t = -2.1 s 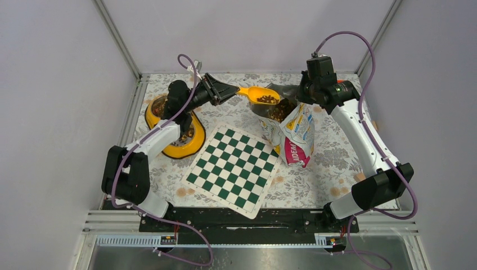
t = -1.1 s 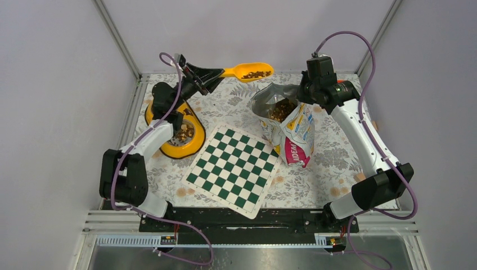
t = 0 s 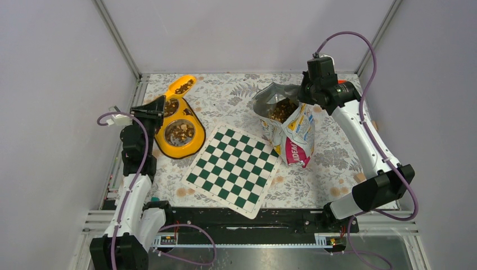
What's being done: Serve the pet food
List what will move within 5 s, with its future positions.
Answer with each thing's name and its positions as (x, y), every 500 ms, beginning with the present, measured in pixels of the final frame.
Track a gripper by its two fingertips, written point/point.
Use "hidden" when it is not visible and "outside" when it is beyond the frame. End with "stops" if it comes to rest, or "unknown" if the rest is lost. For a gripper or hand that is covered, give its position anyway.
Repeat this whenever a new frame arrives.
orange plastic scoop: (180, 88) (169, 105) (163, 126) (162, 134) (164, 134) (181, 124) (212, 110) (232, 103) (229, 107) (221, 104) (221, 104)
robot's left gripper: (163, 99)/(163, 96) (154, 113)/(154, 110) (152, 130)/(153, 126) (153, 136)/(155, 132) (154, 131)/(157, 127) (153, 125)/(157, 122) (191, 97)/(194, 94) (221, 99)/(222, 96) (208, 117)/(217, 106) (203, 98)/(216, 88) (261, 75)/(272, 79)

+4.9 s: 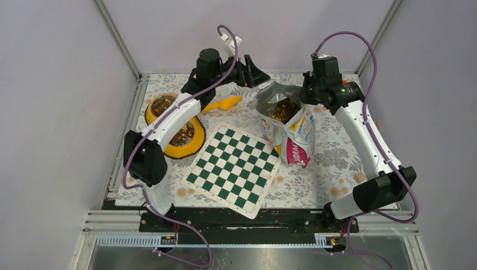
colorful pet food bag: (287, 124) (287, 124) (286, 124) (287, 124) (287, 124) (287, 122) (285, 117) (281, 113) (274, 112) (268, 111) (268, 111)
robot's left gripper: (258, 74)/(269, 77) (267, 92)/(277, 95) (274, 89)/(274, 89) (276, 87)/(277, 87) (276, 85)/(277, 85) (275, 85)/(276, 85) (270, 75)/(271, 75) (255, 73)/(256, 72) (239, 78)/(239, 78) (220, 59)/(230, 57) (225, 68)/(233, 81)
robot's right gripper: (300, 98)/(300, 98) (299, 98)/(299, 98) (289, 102)/(300, 100) (294, 106)/(318, 103) (280, 134)/(301, 128) (279, 132)/(293, 128) (300, 116)/(300, 116) (306, 94)/(306, 94) (294, 94)/(294, 94) (290, 92)/(305, 84) (285, 105)/(297, 92)

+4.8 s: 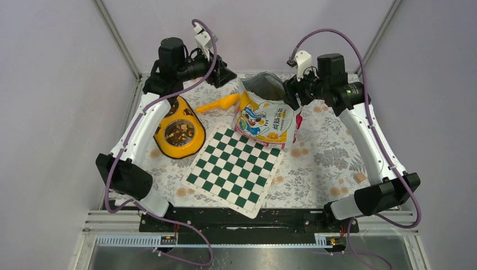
robot's left gripper: (227, 65)/(236, 74) (231, 74)/(236, 87) (248, 75)/(251, 89) (248, 86)/(248, 87) (236, 83)/(236, 84) (237, 91)/(237, 92) (231, 71)/(236, 84) (250, 74)/(255, 92) (261, 83)/(263, 97) (262, 89)/(262, 89) (261, 88)/(261, 90)
robot's right gripper: (284, 101)/(297, 90) (286, 106)/(296, 92) (283, 105)/(289, 96) (287, 101)/(288, 100) (294, 93)/(294, 93) (298, 94)/(298, 94) (289, 90)/(298, 81) (278, 95)/(288, 83) (277, 96)/(281, 91) stops

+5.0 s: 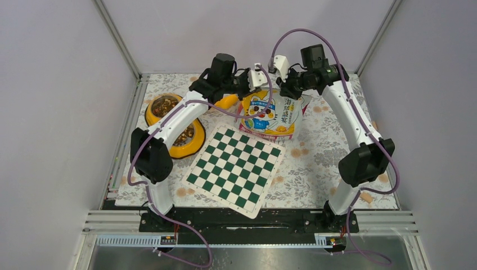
robot's left gripper: (261, 88)/(261, 90) (262, 89)/(262, 89) (262, 88)/(262, 89) (249, 83)/(251, 91) (242, 87)/(242, 88) (241, 88)/(241, 88) (240, 86)/(240, 88) (242, 84)/(243, 85) stops
robot's right gripper: (280, 95)/(280, 94) (270, 92)/(271, 90) (269, 91)/(269, 90) (262, 90)/(264, 86) (258, 90)/(260, 86) (248, 88)/(249, 86) (246, 88)/(247, 86) (242, 86)/(243, 84) (244, 85)/(244, 85) (247, 88)/(248, 85) (250, 88)/(250, 88)

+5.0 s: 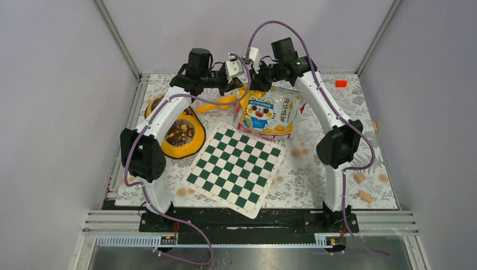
robot's right gripper: (250, 88)/(250, 87) (256, 89)/(257, 89) (266, 89)/(266, 89) (278, 92)/(280, 87) (287, 90)/(289, 87) (296, 90)/(298, 86) (300, 88)/(300, 88) (288, 89)/(294, 81) (248, 88)/(250, 82) (248, 85)/(248, 85) (249, 87)/(249, 87)

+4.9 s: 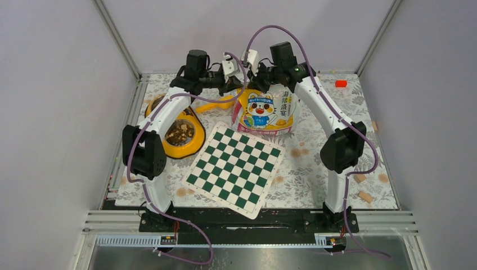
robot's left gripper: (243, 85)/(243, 86) (242, 87)/(242, 88) (242, 88)/(242, 89) (242, 88)/(242, 89) (237, 88)/(237, 89) (237, 88)/(238, 89) (238, 88)/(238, 89) (237, 88)/(237, 89) (236, 89)/(236, 89) (232, 81)/(234, 90) (242, 74)/(246, 87)
robot's right gripper: (249, 87)/(249, 87) (252, 89)/(252, 89) (255, 90)/(255, 90) (257, 90)/(257, 90) (280, 87)/(280, 87) (285, 87)/(285, 87) (289, 87)/(289, 87) (300, 85)/(300, 85) (313, 86)/(313, 85) (324, 95)/(333, 83) (296, 89)/(308, 72)

